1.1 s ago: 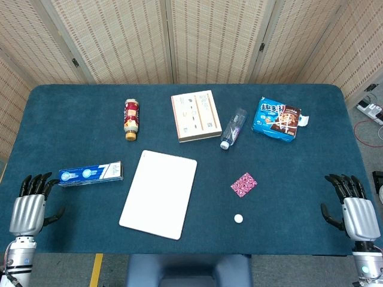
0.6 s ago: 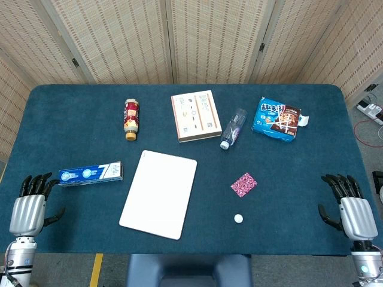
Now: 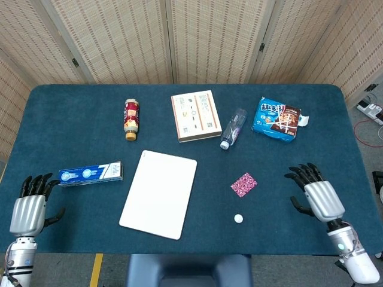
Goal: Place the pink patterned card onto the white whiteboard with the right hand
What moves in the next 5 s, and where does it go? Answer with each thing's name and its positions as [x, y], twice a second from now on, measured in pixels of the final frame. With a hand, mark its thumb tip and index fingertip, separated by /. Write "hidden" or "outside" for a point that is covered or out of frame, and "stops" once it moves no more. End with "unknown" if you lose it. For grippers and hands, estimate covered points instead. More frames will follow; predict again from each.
pink patterned card: [244, 185] [244, 185] [244, 185] [244, 185] [244, 185] [244, 184] [237, 182] [194, 185] [176, 183] [172, 182] [172, 182]
left robot hand: [64, 209]/[60, 181] [62, 210]/[57, 183] [61, 212]/[56, 185] [59, 212]/[54, 186] [59, 213]/[53, 186] [57, 213]/[52, 187] [58, 213]/[53, 187] [56, 213]/[50, 186] [53, 215]/[48, 188] [56, 214]/[51, 187] [59, 213]/[55, 186]
right robot hand: [292, 197]/[285, 175] [261, 192]/[251, 177] [251, 190]/[241, 177] [249, 190]/[238, 177] [248, 189]/[237, 178] [247, 189]/[236, 178] [241, 187]/[230, 175] [196, 188]/[184, 178] [179, 186]/[160, 171] [200, 189]/[179, 173] [226, 204]/[209, 190]

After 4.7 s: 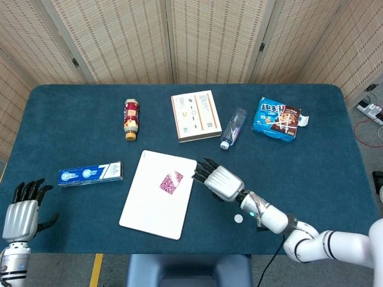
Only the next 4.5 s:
small round white magnet: [238, 219] [238, 219] [238, 219] [238, 219] [236, 216] [219, 205] [189, 189] [173, 182] [169, 181] [169, 181]
left robot hand: [58, 213]/[53, 187] [60, 213]/[56, 186] [61, 213]/[56, 186] [59, 214]/[54, 187] [58, 215]/[53, 188] [57, 215]/[52, 188] [55, 216]/[50, 189] [52, 217]/[47, 191] [52, 216]/[47, 190] [59, 212]/[54, 185]
right robot hand: [212, 193]/[192, 176] [233, 209]/[217, 197] [244, 220]/[233, 212] [241, 221]/[232, 213] [239, 219]/[230, 211] [222, 208]/[213, 200] [192, 191]/[181, 183] [176, 185]/[165, 175] [184, 182]/[168, 166] [230, 180]/[214, 157]

